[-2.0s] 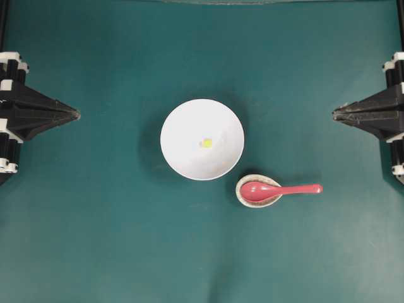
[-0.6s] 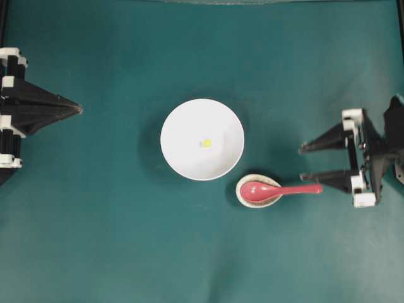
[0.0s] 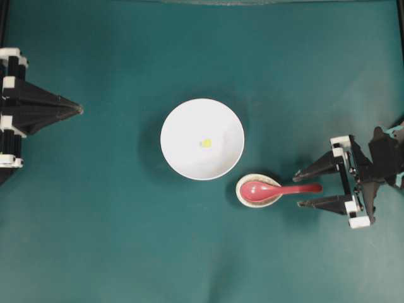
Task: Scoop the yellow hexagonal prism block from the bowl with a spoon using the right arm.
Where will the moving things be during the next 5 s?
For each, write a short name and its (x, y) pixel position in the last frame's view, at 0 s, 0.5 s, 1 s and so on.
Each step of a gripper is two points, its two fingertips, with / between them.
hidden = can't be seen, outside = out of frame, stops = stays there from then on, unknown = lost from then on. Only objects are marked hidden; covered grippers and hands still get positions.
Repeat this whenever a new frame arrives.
right gripper: (294, 178)/(298, 204) (287, 177)/(289, 201) (285, 177)/(287, 201) (285, 180)/(287, 197) (287, 181)/(288, 197) (289, 183)/(290, 197) (290, 184)/(290, 197) (286, 181)/(287, 196) (284, 181)/(286, 199) stops

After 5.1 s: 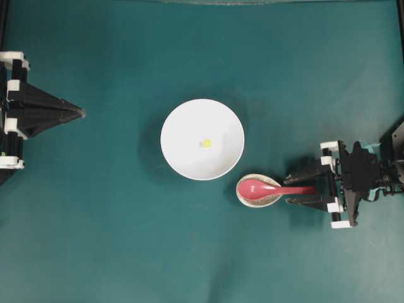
red soup spoon: (270, 190) (270, 190) (270, 190) (270, 190) (269, 190) (262, 180) (255, 170) (247, 159) (233, 140) (230, 137) (233, 137)
left gripper: (85, 112)/(85, 116) (85, 112)/(85, 116) (85, 112)/(85, 116) (85, 112)/(85, 116) (85, 112)/(85, 116) (85, 112)/(85, 116) (85, 112)/(85, 116) (85, 112)/(85, 116) (87, 113)/(87, 117) (91, 114)/(91, 118) (93, 114)/(93, 118)
right gripper: (284, 181)/(286, 201) (282, 179)/(283, 198) (282, 180)/(283, 198) (282, 182)/(283, 197) (281, 183)/(283, 197) (276, 172)/(277, 185) (271, 161)/(271, 174) (265, 150)/(265, 162) (250, 132)/(249, 141) (243, 130)/(244, 137) (244, 130)/(245, 137)

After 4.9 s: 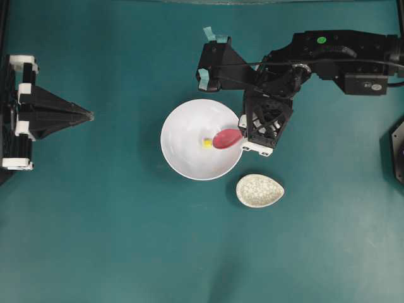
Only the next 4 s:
red soup spoon: (234, 136) (232, 139) (226, 137) (214, 139) (202, 138) (192, 135) (199, 122) (205, 109) (215, 101)
yellow hexagonal block: (207, 143) (207, 143) (202, 144) (191, 142) (180, 139) (173, 136) (179, 122) (185, 107) (197, 98)
right gripper: (244, 130)/(246, 137) (241, 132)/(243, 139) (234, 131)/(236, 138) (222, 133)/(224, 140) (211, 132)/(213, 139) (202, 128)/(204, 135) (213, 116)/(213, 124) (224, 103)/(222, 112) (236, 95)/(235, 105)

